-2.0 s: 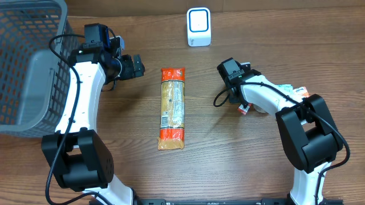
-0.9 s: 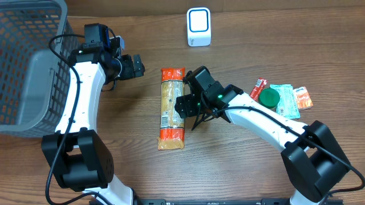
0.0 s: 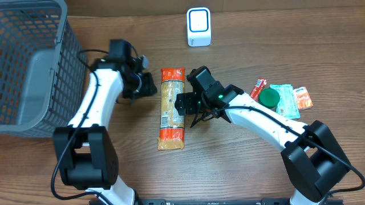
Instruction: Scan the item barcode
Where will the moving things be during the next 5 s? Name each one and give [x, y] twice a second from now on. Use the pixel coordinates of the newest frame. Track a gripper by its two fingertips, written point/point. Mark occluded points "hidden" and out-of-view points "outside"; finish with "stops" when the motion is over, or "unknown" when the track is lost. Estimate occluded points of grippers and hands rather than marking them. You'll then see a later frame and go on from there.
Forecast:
spaghetti packet with orange ends: [172, 108] [172, 108] [172, 108] [175, 109] [179, 110] [183, 110] [185, 111] [186, 111] [184, 112] [181, 114] [181, 114]
left gripper: [156, 92]/[152, 80] [161, 93]/[160, 81] [162, 97]/[161, 85] [164, 101]/[163, 89] [167, 101]/[166, 90] [171, 101]/[170, 89] [175, 101]/[174, 89] [177, 101]/[176, 89] [176, 102]/[175, 91] [170, 106]/[170, 94] [160, 95]/[157, 83]
right gripper: [176, 110]/[179, 97] [183, 99]/[185, 87] [180, 99]/[182, 89] [177, 104]/[181, 94] [179, 103]/[183, 93] [184, 99]/[188, 89] [184, 99]/[187, 90] [183, 101]/[186, 92] [181, 103]/[185, 94] [182, 108]/[186, 99] [178, 123]/[186, 111]

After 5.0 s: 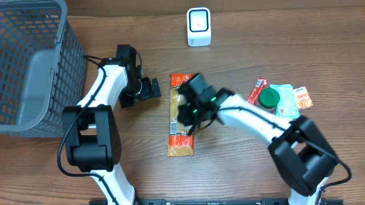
spaghetti packet with orange ends: [181, 114] [182, 114] [187, 113] [192, 111] [201, 110] [203, 109] stops
left gripper: [160, 95]/[157, 83] [157, 96]/[154, 83] [152, 95]/[149, 83] [148, 95]/[145, 83] stops
right gripper: [179, 121]/[187, 108] [167, 142]/[182, 133] [178, 136]/[195, 126] [191, 130]/[208, 119] [208, 125]/[219, 110] [198, 117]/[208, 101] [190, 114]/[200, 97] [187, 113]/[197, 97] [185, 112]/[195, 96] stops

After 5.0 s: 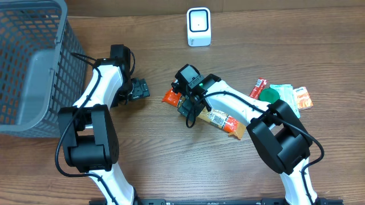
spaghetti packet with orange ends: [204, 111] [204, 111] [206, 110] [204, 105] [201, 109] [200, 116] [200, 116] [200, 116] [198, 118] [196, 96] [194, 75]
right gripper: [184, 113]/[194, 97] [188, 111]/[195, 98] [190, 109]/[197, 97] [189, 103]/[197, 91] [187, 106]/[196, 94] [187, 113]/[198, 98] [195, 110]/[205, 99] [201, 116]/[208, 107] [201, 116]/[208, 108] [196, 97]/[204, 87] [191, 77]/[200, 67]

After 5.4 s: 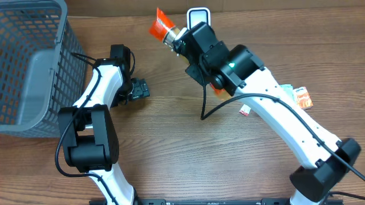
spaghetti packet with orange ends: [193, 58] [200, 40] [192, 7] [182, 3] [179, 0] [181, 7] [184, 8] [183, 12] [182, 14] [182, 14] [183, 7]
right gripper: [186, 61]/[197, 50] [196, 45]/[205, 34] [190, 14]/[194, 2] [185, 8]/[186, 0] [183, 3]/[185, 0] [185, 12]/[186, 5] [188, 14]/[190, 7] [187, 18]/[189, 10] [187, 20]/[189, 12] [186, 19]/[188, 12] [186, 12]/[188, 5]

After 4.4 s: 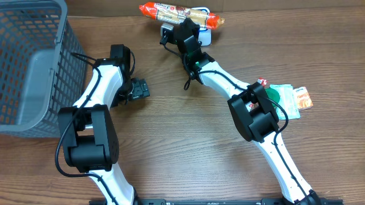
spaghetti packet with orange ends: [182, 15] [181, 7] [190, 6] [214, 5] [233, 90] [237, 105] stops
right gripper: [186, 21]/[188, 14] [185, 13]/[186, 5] [191, 11]/[193, 3] [209, 10]/[220, 4] [225, 87]/[239, 85] [226, 101]/[245, 99] [223, 98]/[251, 97] [222, 95]/[251, 93] [224, 93]/[250, 88] [234, 94]/[249, 82] [243, 95]/[248, 75]

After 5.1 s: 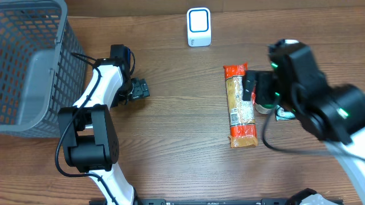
right gripper: [245, 96]/[248, 74] [301, 106]/[344, 105] [338, 133]/[364, 137] [345, 144]/[364, 149] [326, 129]/[354, 128] [307, 114]/[343, 107] [293, 115]/[327, 109] [278, 115]/[311, 111] [272, 116]/[305, 112] stops

